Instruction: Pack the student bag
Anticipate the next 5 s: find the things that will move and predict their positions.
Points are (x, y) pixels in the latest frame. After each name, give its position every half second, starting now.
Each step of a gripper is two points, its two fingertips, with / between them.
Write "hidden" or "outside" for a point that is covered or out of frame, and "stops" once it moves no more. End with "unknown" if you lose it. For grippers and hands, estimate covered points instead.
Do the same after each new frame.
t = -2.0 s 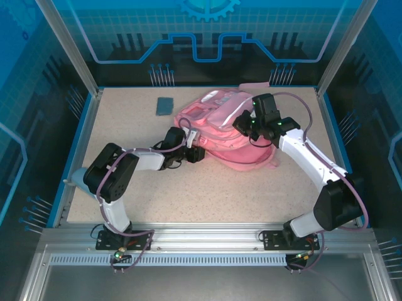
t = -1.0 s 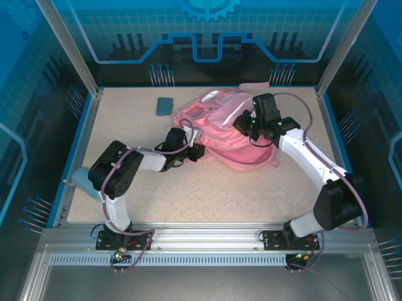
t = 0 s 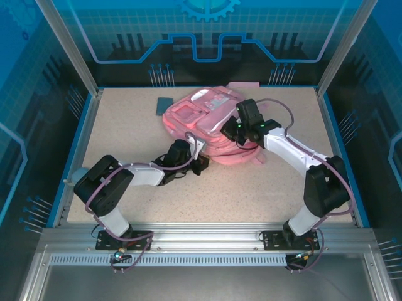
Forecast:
pink backpack: (214, 125) (211, 124) (211, 125) (211, 124) (212, 124) (212, 124) (212, 124) (211, 123) (205, 121) stops
small dark teal wallet: (165, 106) (163, 106) (163, 106) (163, 106) (163, 106) (163, 106) (163, 106) (163, 105) (160, 100) stops
robot's left gripper: (209, 160)/(209, 160) (222, 161)/(222, 161) (203, 151)/(214, 152) (182, 150)/(198, 147) (173, 153)/(191, 150) (169, 157)/(187, 151) (169, 159)/(186, 151) (178, 163)/(190, 153) (183, 155)/(189, 148) (182, 154)/(185, 148) (184, 152)/(186, 148)
robot's right gripper: (222, 132)/(223, 132) (219, 134)/(221, 135) (236, 141)/(248, 146) (221, 172)/(234, 170) (213, 172)/(221, 171) (218, 166)/(222, 166) (219, 167)/(220, 166) (216, 165)/(217, 165) (195, 160)/(196, 160) (194, 163)/(195, 162) (196, 165)/(197, 165)

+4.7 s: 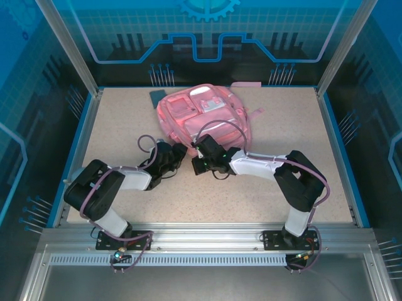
pink backpack: (204, 121) (204, 121) (203, 122) (201, 123) (198, 123) (196, 122) (195, 123) (194, 124) (191, 126) (185, 127) (185, 127)
robot's left gripper: (182, 154)/(185, 148) (185, 149)/(185, 148) (185, 148)/(185, 148) (169, 154)/(176, 144) (160, 159)/(166, 147) (168, 157)/(172, 149) (171, 152)/(171, 152) (170, 151)/(170, 151) (152, 158)/(159, 147) (157, 161)/(163, 150) (164, 157)/(165, 156)
robot's right gripper: (195, 164)/(195, 164) (199, 165)/(199, 165) (226, 162)/(226, 162) (207, 161)/(208, 161) (182, 161)/(182, 160) (182, 162)/(182, 162) (193, 163)/(194, 163) (222, 157)/(222, 157) (193, 160)/(193, 159) (177, 162)/(178, 162) (181, 167)/(181, 167)

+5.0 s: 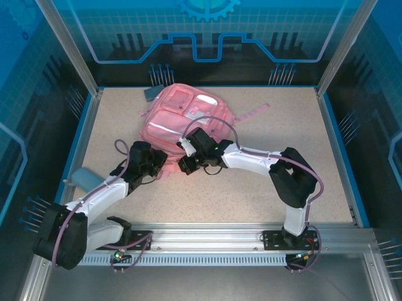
pink backpack: (185, 127) (184, 128) (189, 130) (195, 133) (199, 134) (199, 134) (199, 134) (199, 134) (197, 135) stops
robot's left gripper: (164, 157)/(165, 155) (162, 157)/(162, 157) (161, 159)/(161, 159) (160, 163)/(169, 155) (181, 138)/(197, 139) (202, 143)/(213, 150) (201, 143)/(210, 152) (203, 145)/(209, 151) (202, 142)/(203, 143) (198, 143)/(199, 144) (199, 143)/(200, 144)
robot's right gripper: (181, 167)/(181, 167) (210, 155)/(210, 155) (224, 149)/(224, 149) (234, 146)/(234, 146) (236, 136)/(254, 137) (244, 134)/(264, 138) (246, 134)/(264, 141) (246, 137)/(263, 144) (237, 130)/(254, 133) (221, 130)/(232, 133) (215, 131)/(227, 137)

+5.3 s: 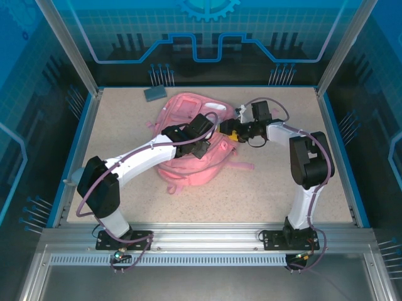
pink backpack: (195, 138) (195, 138) (195, 138) (195, 138) (195, 138) (196, 138) (197, 138) (198, 137) (199, 137) (203, 134) (205, 132)
robot's left gripper: (198, 143)/(200, 144) (198, 143)/(199, 144) (198, 143)/(200, 144) (198, 143)/(200, 144) (199, 143)/(200, 144) (202, 145)/(203, 146) (205, 143)/(207, 144) (206, 143)/(207, 144) (205, 142)/(210, 144) (203, 138)/(214, 146) (203, 141)/(209, 147)
robot's right gripper: (217, 131)/(226, 136) (221, 135)/(226, 138) (223, 136)/(226, 138) (224, 140)/(226, 141) (226, 141)/(227, 141) (215, 158)/(215, 158) (217, 154)/(223, 153) (216, 157)/(221, 155) (220, 155)/(220, 155) (237, 141)/(237, 141) (241, 137)/(241, 137)

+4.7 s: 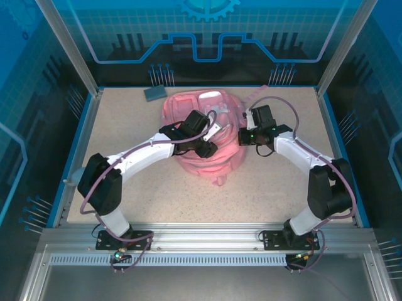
robot's left gripper: (204, 140)/(213, 149) (204, 141)/(209, 147) (206, 142)/(206, 142) (202, 140)/(203, 140) (204, 139)/(204, 140) (207, 136)/(207, 136) (207, 136)/(208, 137) (202, 139)/(202, 139) stops
robot's right gripper: (240, 137)/(241, 137) (241, 137)/(241, 137) (239, 141)/(239, 141) (231, 150)/(231, 150) (238, 148)/(238, 148) (212, 161)/(212, 160) (225, 151)/(232, 151) (236, 141)/(245, 142) (234, 142)/(238, 142) (233, 142)/(233, 142) (230, 145)/(230, 145)

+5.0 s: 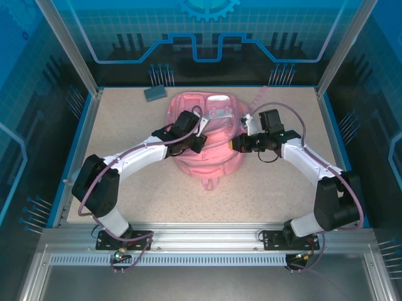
robot's left gripper: (201, 139)/(201, 139) (205, 139)/(205, 139) (208, 138)/(209, 138) (208, 139)/(208, 139) (205, 138)/(210, 140) (200, 147)/(209, 148) (204, 156)/(211, 156) (205, 155)/(206, 155) (190, 158)/(190, 158) (207, 158)/(207, 158) (212, 159)/(212, 159)
robot's right gripper: (230, 146)/(230, 146) (220, 151)/(220, 151) (219, 152)/(225, 152) (226, 129)/(237, 138) (218, 129)/(224, 136) (215, 131)/(219, 135) (214, 131)/(218, 135) (216, 132)/(218, 135) (222, 134)/(224, 136) (222, 138)/(228, 146) (222, 143)/(224, 144)

